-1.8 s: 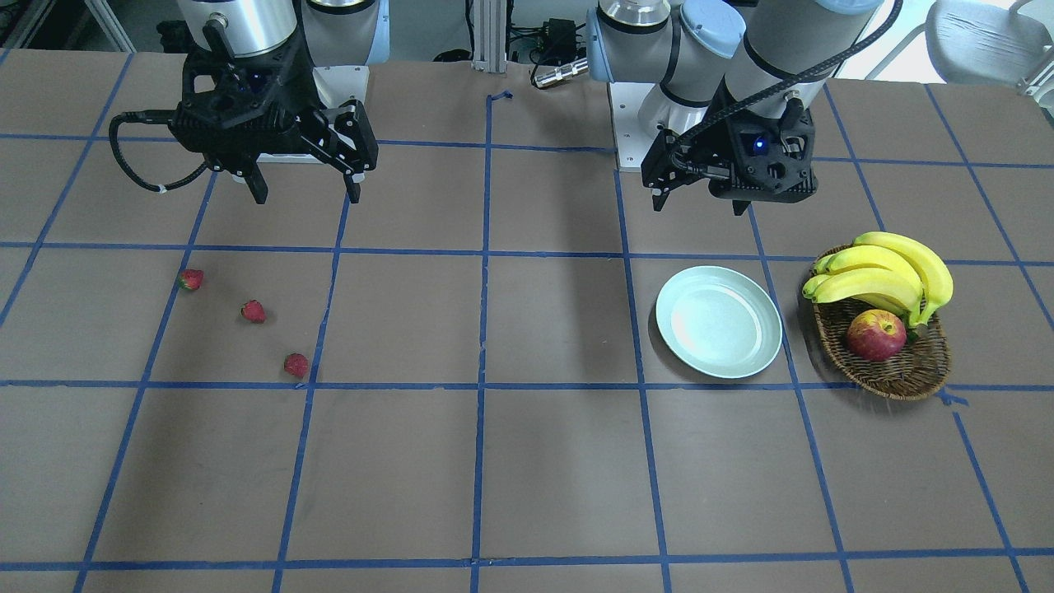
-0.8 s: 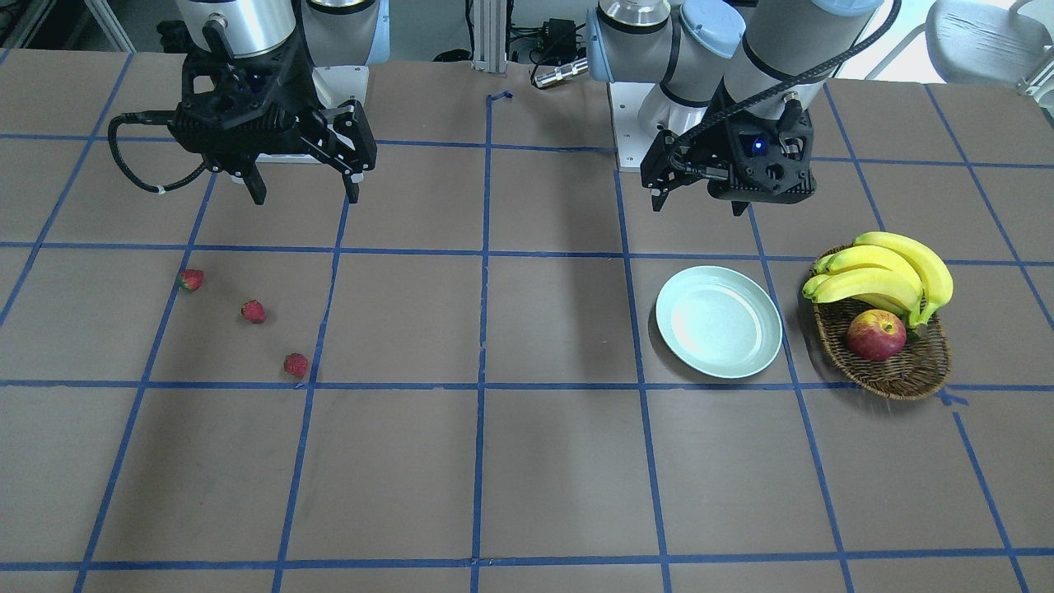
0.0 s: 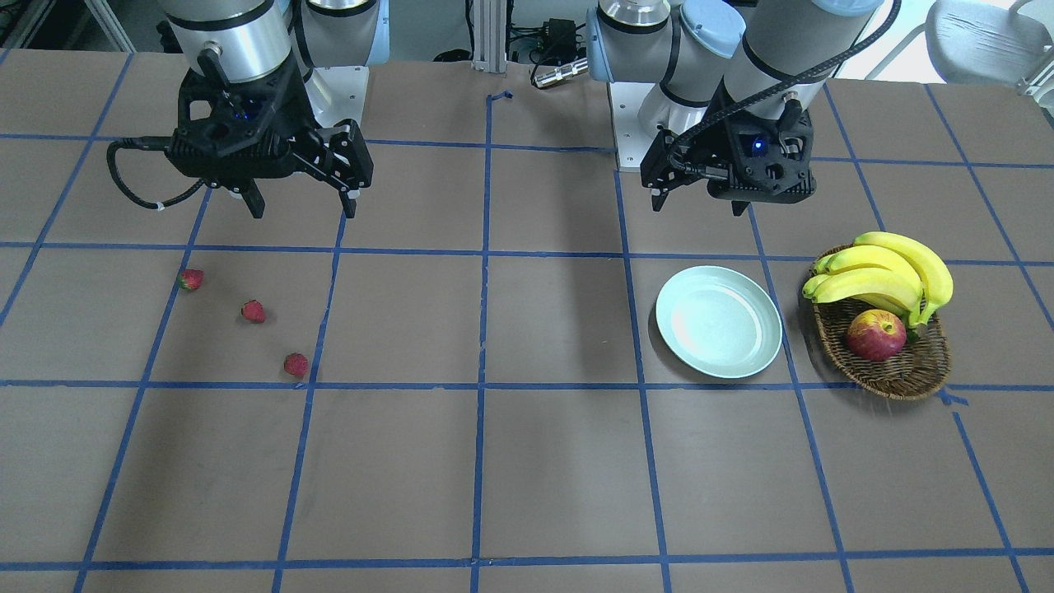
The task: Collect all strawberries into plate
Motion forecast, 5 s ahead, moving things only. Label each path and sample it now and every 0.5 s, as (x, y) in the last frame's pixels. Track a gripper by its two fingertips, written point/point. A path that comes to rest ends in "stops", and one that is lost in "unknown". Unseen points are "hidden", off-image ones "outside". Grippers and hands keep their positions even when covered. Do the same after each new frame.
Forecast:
red strawberry: (295, 364) (295, 364) (295, 364) (295, 364) (295, 365) (295, 367) (295, 369) (383, 359) (476, 348) (499, 352) (501, 353)
robot's right gripper: (350, 212)/(267, 212) (345, 267)/(269, 266) (321, 318)/(253, 319) (314, 345)/(252, 345) (321, 359)/(263, 357) (318, 360)/(274, 358) (309, 364)/(288, 363) (375, 364)/(354, 362) (482, 347)/(463, 343) (507, 350)/(488, 346) (512, 353)/(483, 346)

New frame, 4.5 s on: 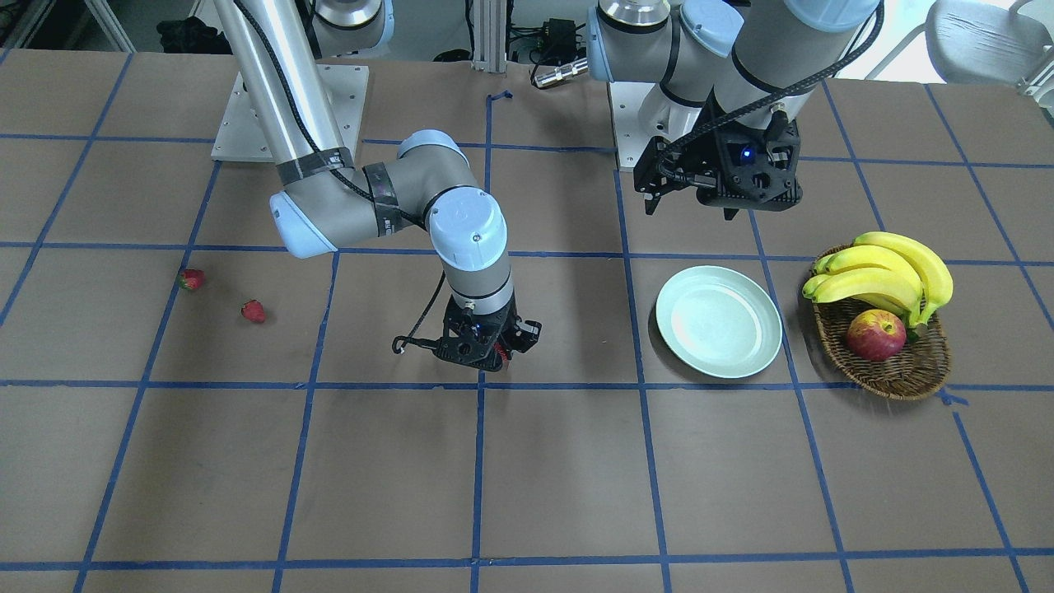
red strawberry: (252, 311) (252, 311) (252, 311) (252, 311) hidden hidden hidden (252, 312) (252, 313) (278, 314) (340, 314)
robot's right gripper: (507, 350)/(488, 346) (514, 353)/(481, 346) (514, 349)/(459, 338) (415, 326)/(355, 324) (315, 307)/(254, 314) (279, 300)/(221, 305) (281, 302)/(232, 306) (279, 307)/(231, 312) (270, 310)/(238, 313) (269, 313)/(249, 314) (355, 316)/(335, 314)

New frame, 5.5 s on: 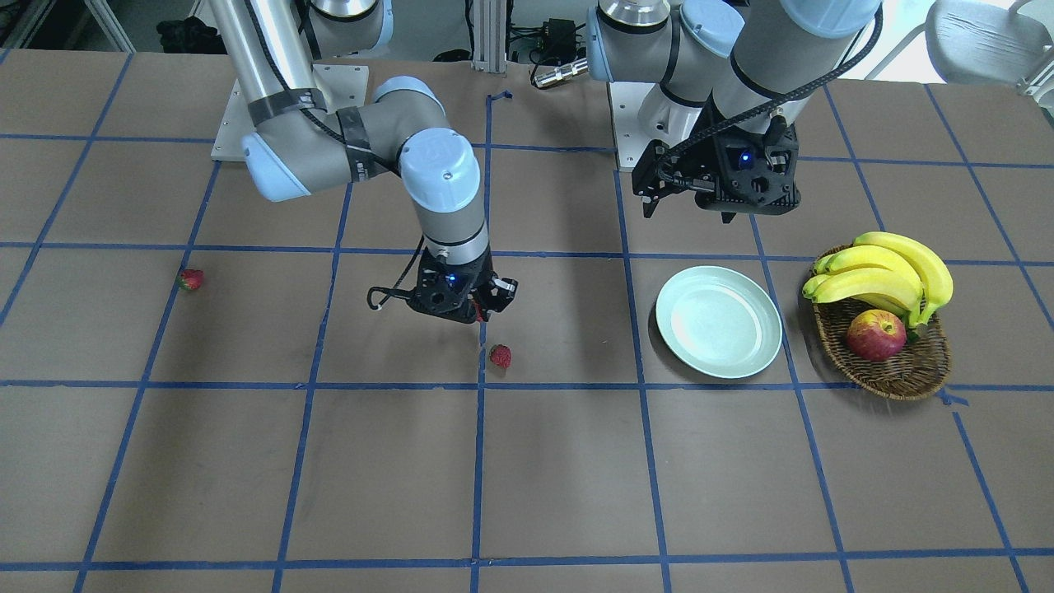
red strawberry: (478, 311) hidden hidden hidden (550, 323) stops
robot's right gripper: (488, 312)/(470, 308) (557, 303)/(540, 297) (558, 314)/(541, 307) (555, 318)/(538, 311) (565, 320)/(523, 304) (512, 307)/(456, 292) (397, 294)/(337, 289) (296, 291)/(234, 294) (216, 286)/(155, 292) (221, 280)/(169, 286) (219, 279)/(175, 283)

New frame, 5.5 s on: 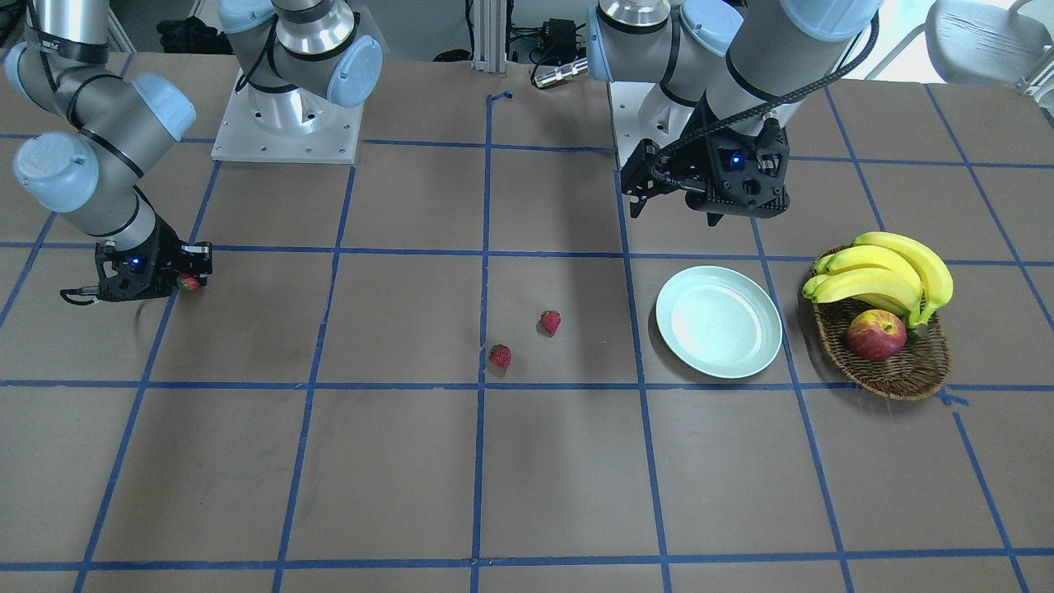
red strawberry: (191, 280) (216, 293) (308, 296) (442, 293) (520, 290) (574, 289) (586, 290) stops
robot's left gripper: (704, 221)/(635, 213) (704, 221)/(635, 213) (713, 222)/(643, 214) (721, 223)/(649, 216) (720, 223)/(649, 216) (722, 227)/(649, 219) (735, 228)/(662, 222) (745, 225)/(670, 220) (748, 223)/(673, 220) (752, 219)/(678, 218) (714, 255)/(649, 258)
robot's right gripper: (208, 278)/(181, 280) (215, 288)/(194, 289) (323, 306)/(302, 304) (459, 300)/(439, 295) (558, 285)/(540, 280) (597, 288)/(578, 284) (599, 291)/(578, 286) (608, 293)/(568, 281) (602, 276)/(551, 263) (537, 280)/(477, 271) (434, 241)/(364, 241)

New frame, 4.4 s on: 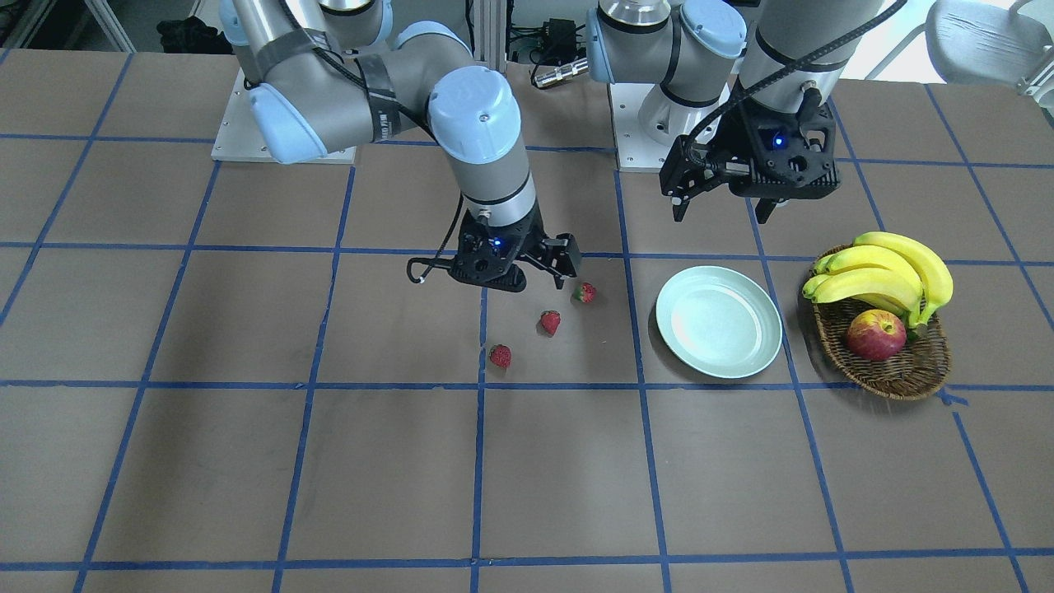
robot's left gripper: (753, 217)/(678, 215) (723, 245)/(656, 248) (663, 274)/(603, 273) (628, 278)/(573, 274) (616, 282)/(567, 278) (609, 286)/(567, 285) (598, 293)/(578, 292) (646, 303)/(623, 304) (711, 321)/(688, 326) (728, 326)/(703, 332) (708, 324)/(656, 338)
robot's right gripper: (555, 280)/(497, 270) (450, 251)/(382, 250) (382, 206)/(298, 206) (361, 176)/(270, 175) (288, 185)/(193, 177) (290, 182)/(197, 177) (297, 164)/(207, 159) (269, 154)/(177, 148) (230, 158)/(136, 155) (251, 138)/(158, 143) (253, 141)/(162, 143)

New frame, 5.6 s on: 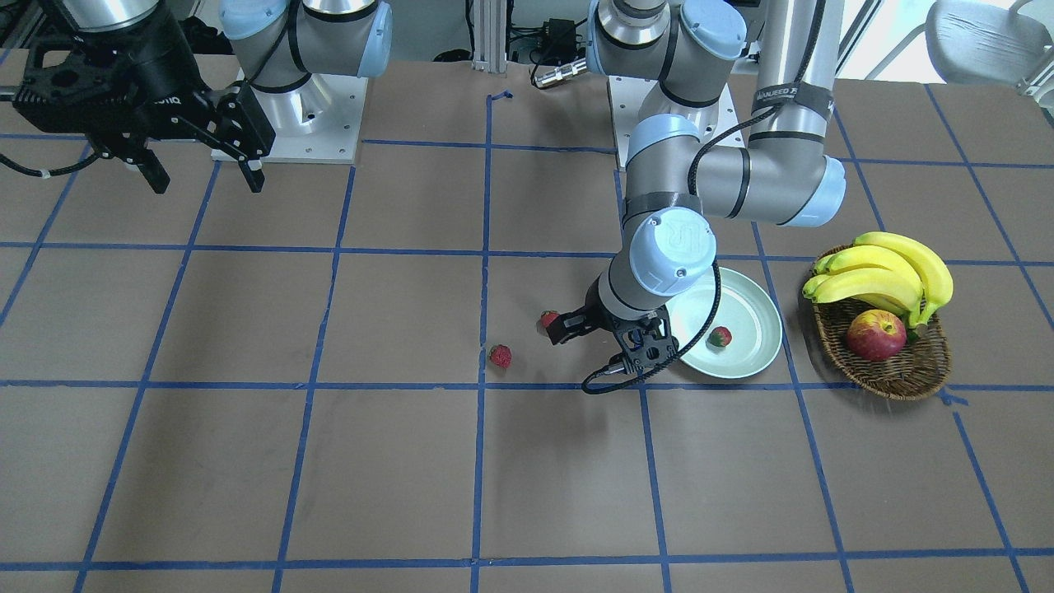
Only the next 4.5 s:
red strawberry: (550, 323) (550, 323) (550, 323) (586, 333) (630, 345) (674, 357) (688, 340) hidden hidden (680, 331)
robot's left gripper: (617, 317)/(567, 336) (582, 304)/(536, 328) (575, 301)/(532, 323) (555, 310)/(538, 319) (578, 332)/(560, 338) (676, 348)/(658, 354) (716, 328)/(697, 334) (721, 319)/(669, 335) (658, 334)/(603, 348) (575, 329)/(527, 355)

